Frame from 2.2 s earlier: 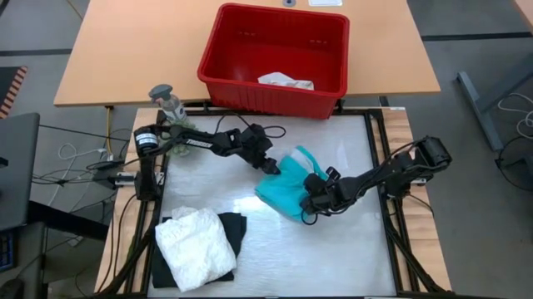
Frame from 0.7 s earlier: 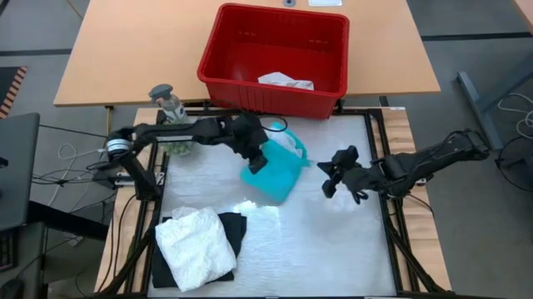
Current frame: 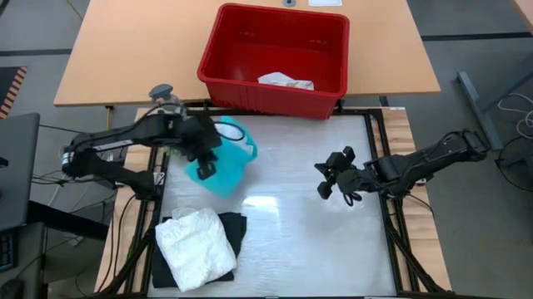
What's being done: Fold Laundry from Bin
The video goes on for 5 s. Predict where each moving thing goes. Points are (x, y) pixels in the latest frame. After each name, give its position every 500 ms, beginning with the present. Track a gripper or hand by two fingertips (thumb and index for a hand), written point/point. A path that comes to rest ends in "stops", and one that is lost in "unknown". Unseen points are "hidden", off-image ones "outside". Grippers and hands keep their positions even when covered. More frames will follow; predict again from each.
turquoise drawstring shorts: (222, 158) (206, 150) (211, 158) (204, 187) (231, 203) (213, 221) (196, 238) (194, 238) (193, 238) stops
robot's left gripper: (217, 158)/(217, 158) (194, 154)/(194, 154) (194, 155)/(194, 155) (202, 176)/(202, 176) (220, 192)/(220, 192) (192, 226)/(192, 226) (167, 245)/(167, 246) (165, 242)/(161, 251) (152, 237)/(143, 256) (164, 227)/(158, 246) (172, 184)/(168, 201)
robot's right gripper: (315, 165)/(315, 165) (312, 165)/(313, 165) (308, 167)/(308, 166) (297, 173)/(297, 173) (285, 187)/(285, 186) (276, 191)/(276, 191) (274, 189)/(275, 189) (272, 194)/(274, 191) (261, 195)/(264, 186) (210, 229)/(210, 217) (201, 246)/(200, 233)

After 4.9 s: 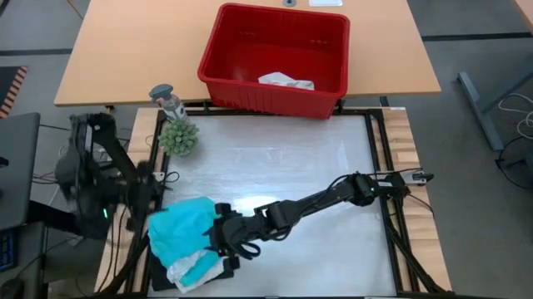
robot's left gripper: (173, 192)/(169, 210) (168, 170)/(164, 186) (171, 184)/(168, 200) (171, 186)/(170, 202) (172, 184)/(171, 200) (176, 196)/(174, 212) (185, 235)/(180, 251) (179, 242)/(176, 257) (172, 241)/(169, 254) (172, 239)/(171, 252) (178, 238)/(178, 251)
robot's right gripper: (204, 246)/(203, 233) (196, 249)/(194, 236) (197, 255)/(196, 244) (195, 249)/(195, 248) (190, 257)/(190, 256) (204, 270)/(204, 270) (204, 266)/(203, 264) (204, 266)/(203, 263) (203, 254)/(203, 253) (213, 259)/(213, 258) (214, 256)/(214, 255)

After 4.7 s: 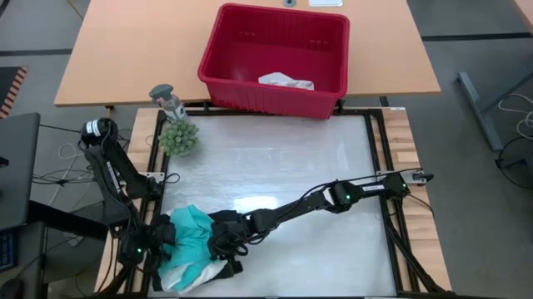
turquoise drawstring shorts: (188, 247) (188, 239) (185, 238) stops
robot's left gripper: (173, 240)/(172, 253) (179, 239)/(177, 253) (172, 256)/(166, 269) (180, 272)/(180, 272) (184, 261)/(184, 261) (184, 262)/(184, 262) (177, 269)/(174, 273) (184, 178)/(183, 181) (204, 128)/(205, 127) (237, 48)/(241, 52) outside/(263, 4)
robot's right gripper: (216, 260)/(216, 259) (212, 255)/(212, 254) (211, 254)/(211, 254) (211, 252)/(211, 251) (211, 250)/(211, 249) (212, 244)/(211, 244) (215, 226)/(214, 225) (264, 165)/(264, 163) (313, 108)/(313, 106) (326, 77)/(326, 76) (325, 73)/(325, 72)

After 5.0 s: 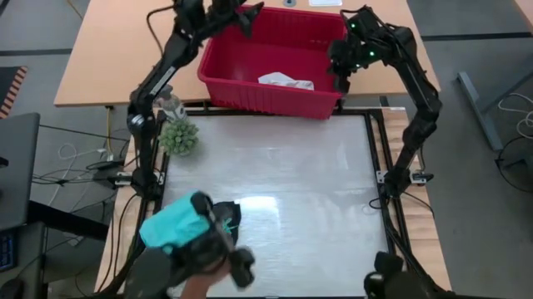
small white cloth: (286, 84) (286, 84) (286, 84) (286, 88) (287, 90) (288, 92) (288, 92) (286, 86) (279, 66) (272, 62) (270, 93)
red plastic bin: (275, 60) (275, 60) (275, 60) (275, 64) (275, 66) stops
hand on the left: (228, 262)/(213, 247) (247, 253)/(235, 239) (266, 245)/(257, 231) (270, 254)/(263, 239) (272, 259)/(266, 244) (273, 262)/(266, 247) (271, 261)/(265, 246) (267, 257)/(260, 241) (259, 255)/(248, 239) outside outside
robot's left gripper: outside/(263, 4) (263, 20)/(273, 29) (274, 57)/(282, 67) (277, 81)/(284, 87) (272, 84)/(282, 90) (270, 92)/(280, 98) (269, 98)/(275, 103) (277, 78)/(277, 78) (273, 47)/(273, 47) (254, 9)/(254, 9) (262, 65)/(262, 65)
robot's right gripper: (325, 73)/(325, 72) (324, 71)/(325, 70) (319, 71)/(319, 70) (318, 70)/(319, 70) (318, 73)/(319, 72) (318, 72)/(318, 72) (318, 72)/(318, 71) (317, 72)/(318, 71) (313, 72)/(313, 71) (305, 60)/(305, 59) (299, 69)/(299, 68)

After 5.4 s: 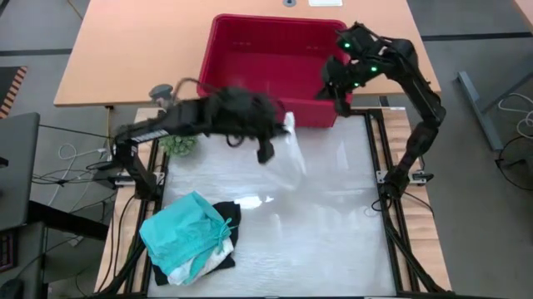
small white cloth: (286, 154) (276, 171) (267, 188) (259, 201) (253, 207) (254, 204) (253, 203) (254, 197) (260, 184) (267, 170) (274, 155)
robot's left gripper: (288, 130)/(288, 130) (293, 175)/(293, 176) (269, 195)/(268, 196) (258, 187)/(258, 188) (254, 192)/(254, 192) (255, 190)/(255, 191) (256, 188)/(255, 188) (253, 173)/(251, 178) (245, 161)/(244, 173) (255, 143)/(252, 152) (251, 158)/(246, 164)
robot's right gripper: (314, 101)/(314, 100) (322, 109)/(322, 108) (308, 165)/(307, 162) (280, 171)/(273, 157) (268, 184)/(261, 173) (260, 188)/(253, 177) (260, 192)/(257, 189) (258, 186)/(258, 186) (262, 168)/(262, 168) (270, 162)/(270, 162) (277, 148)/(277, 147)

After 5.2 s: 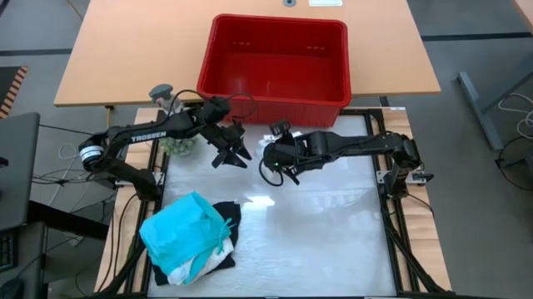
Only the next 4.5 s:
small white cloth: (277, 149) (276, 140) (274, 131) (273, 123) (274, 117) (274, 114) (275, 111) (274, 110) (271, 108) (268, 110)
robot's left gripper: (251, 159)/(247, 165) (254, 136)/(253, 144) (255, 137)/(253, 145) (259, 123)/(259, 131) (262, 123)/(260, 132) (263, 124)/(260, 132) (262, 121)/(260, 128) (264, 118)/(265, 127) (263, 113)/(264, 120) (259, 117)/(259, 117)
robot's right gripper: (278, 141)/(278, 141) (276, 132)/(276, 131) (276, 115)/(276, 114) (276, 99)/(276, 98) (280, 93)/(280, 92) (282, 89)/(282, 89) (282, 88)/(282, 87) (281, 86)/(281, 85) (275, 82)/(275, 81) (277, 86)/(278, 84)

